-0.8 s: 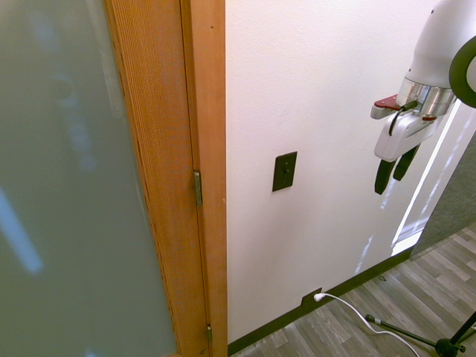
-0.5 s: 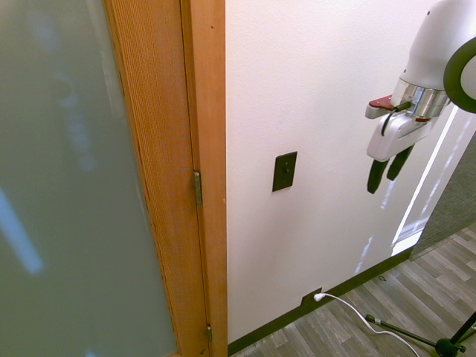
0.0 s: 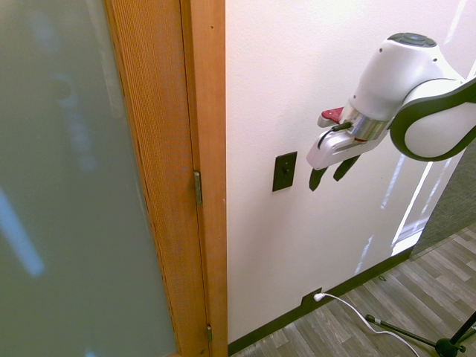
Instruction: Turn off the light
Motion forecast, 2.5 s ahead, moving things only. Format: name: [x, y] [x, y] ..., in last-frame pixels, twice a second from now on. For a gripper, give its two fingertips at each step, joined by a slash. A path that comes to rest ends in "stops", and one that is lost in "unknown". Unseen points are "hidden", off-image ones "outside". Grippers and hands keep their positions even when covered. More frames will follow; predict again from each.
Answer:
robot gripper: [312, 190]/[336, 180] [280, 182]/[306, 172] [275, 176]/[300, 170] [282, 173]/[292, 170] [285, 172]/[289, 170] [286, 177]/[290, 175]

